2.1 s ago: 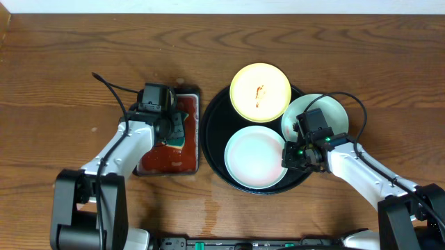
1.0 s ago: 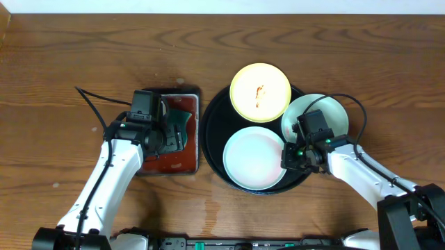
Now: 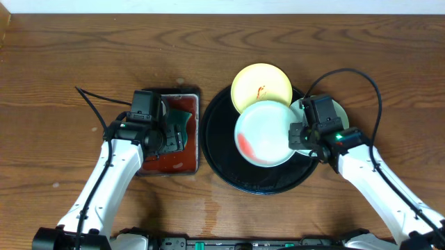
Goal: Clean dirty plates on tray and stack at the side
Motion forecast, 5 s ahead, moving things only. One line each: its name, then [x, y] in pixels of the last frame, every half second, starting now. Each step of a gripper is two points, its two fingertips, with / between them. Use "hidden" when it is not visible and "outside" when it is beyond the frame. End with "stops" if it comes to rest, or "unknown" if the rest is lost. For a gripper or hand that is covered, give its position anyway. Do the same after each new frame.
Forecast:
pale green plate: [267, 133] [265, 132] [263, 129] [267, 123] [268, 122] [268, 122] [269, 120] [270, 119] [278, 116] [323, 105] [379, 119]
robot's right gripper: [297, 132]/[297, 132] [292, 124]/[292, 124] [282, 117]/[282, 117] [290, 111]/[290, 111] [291, 111]/[291, 111] [291, 111]/[291, 111] [291, 111]/[291, 111] [291, 111]/[291, 111] [299, 114]/[299, 114] [351, 121]/[351, 121] [404, 145]/[404, 145]

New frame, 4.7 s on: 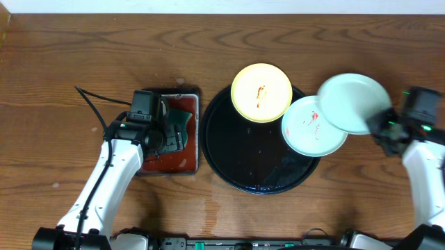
pale green plate: [354, 103] [396, 130] [383, 124] [370, 118] stops
pale green plate: [315, 126] [315, 126] [315, 126] [315, 126] [315, 126] [314, 126] [312, 130] [309, 137] [283, 147] [270, 155] [270, 154]
robot's right gripper: [377, 129]/[377, 129] [408, 157]/[408, 157] [396, 141]/[398, 145] [359, 124]/[369, 133] [342, 126]/[353, 134] [336, 132]/[347, 138] [346, 138]/[346, 138] [339, 146]/[339, 146] [315, 149]/[315, 149] [301, 158]/[301, 158] [292, 155]/[301, 158]

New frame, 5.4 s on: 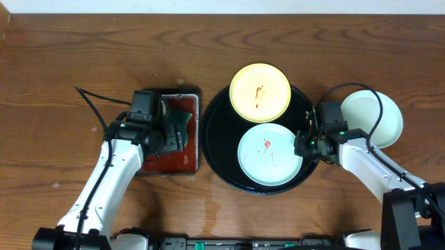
robot's left gripper: [160, 137]/[185, 134] [160, 136]/[186, 133] [163, 122]/[188, 119] [175, 122]/[187, 120] [181, 121]/[183, 121] [170, 118]/[187, 116] [175, 122]/[185, 121] [179, 123]/[182, 122] [179, 125]/[181, 124] [180, 121]/[183, 121] [173, 114]/[175, 114]

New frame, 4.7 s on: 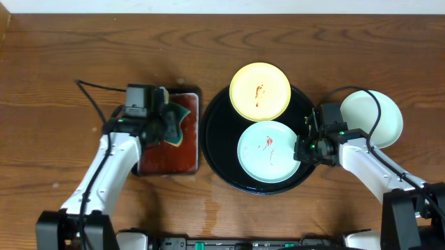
green and yellow sponge: [175, 124] [177, 117] [179, 115] [180, 115] [180, 115] [180, 115] [184, 115] [189, 116] [194, 116] [208, 117] [253, 132]
robot's left gripper: [176, 118]/[179, 118] [174, 112]/[176, 112] [175, 109]/[177, 110] [175, 110]/[177, 111] [175, 110]/[177, 111] [175, 110]/[177, 111] [175, 110]/[177, 110] [186, 110]/[188, 110] [197, 111]/[199, 111] [208, 114]/[211, 114] [260, 131]/[263, 132]

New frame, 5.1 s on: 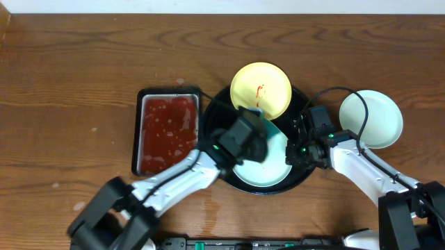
green and yellow sponge: [263, 136] [265, 149] [245, 144] [262, 151] [254, 151] [257, 152] [260, 153] [253, 148] [241, 141] [194, 128] [180, 131]
robot's left gripper: [269, 140]/[271, 140] [266, 151]/[268, 152] [250, 145]/[252, 145] [267, 151]/[270, 152] [249, 151]/[251, 151] [257, 146]/[259, 146] [268, 153]/[270, 153] [252, 146]/[254, 146] [243, 138]/[245, 138] [195, 121]/[197, 121] [180, 125]/[182, 125]

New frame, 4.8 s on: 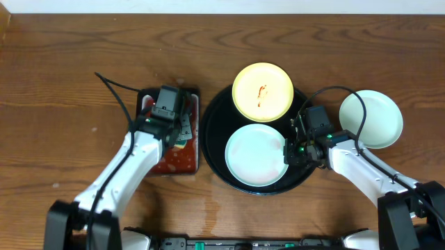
robot's left gripper: [180, 122]/[183, 121] [179, 126]/[184, 126] [172, 127]/[191, 125] [181, 134]/[183, 134] [171, 124]/[191, 122] [173, 123]/[193, 121] [182, 122]/[184, 122] [169, 131]/[189, 129] [179, 139]/[191, 138] [181, 141]/[188, 141] [172, 143]/[193, 142]

